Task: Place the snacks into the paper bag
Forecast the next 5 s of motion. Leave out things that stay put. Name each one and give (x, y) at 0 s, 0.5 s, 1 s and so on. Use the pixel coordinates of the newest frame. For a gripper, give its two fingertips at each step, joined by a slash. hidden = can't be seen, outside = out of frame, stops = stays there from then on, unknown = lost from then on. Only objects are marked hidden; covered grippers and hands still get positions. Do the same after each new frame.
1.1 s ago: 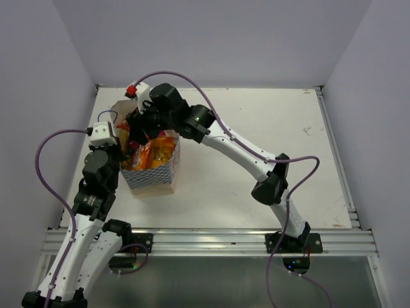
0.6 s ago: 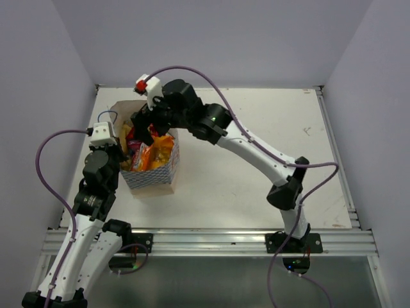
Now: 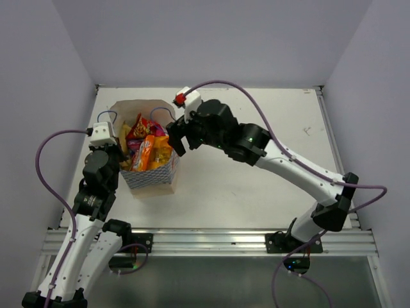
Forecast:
checkered paper bag with blue handles, filled with snacks: (147, 148) (147, 148) (147, 147) (165, 135) (188, 144) (202, 145) stops
robot's left gripper: (117, 137)/(117, 137) (117, 137)/(117, 137) (122, 137)/(122, 137) (136, 121)/(136, 121) (154, 133)/(154, 133) (175, 142)/(175, 142) (178, 140)/(178, 140) (175, 120)/(193, 127) (100, 118)/(122, 115) (102, 135)/(128, 130) (95, 123)/(117, 118)
robot's right gripper: (169, 141)/(187, 126) (164, 144)/(177, 134) (168, 146)/(168, 146) (187, 141)/(187, 141) (213, 141)/(214, 141) (235, 145)/(235, 145) (236, 146)/(236, 146) (231, 137)/(249, 129) (262, 125)/(287, 119) (276, 125)/(301, 123) (284, 126)/(311, 128)

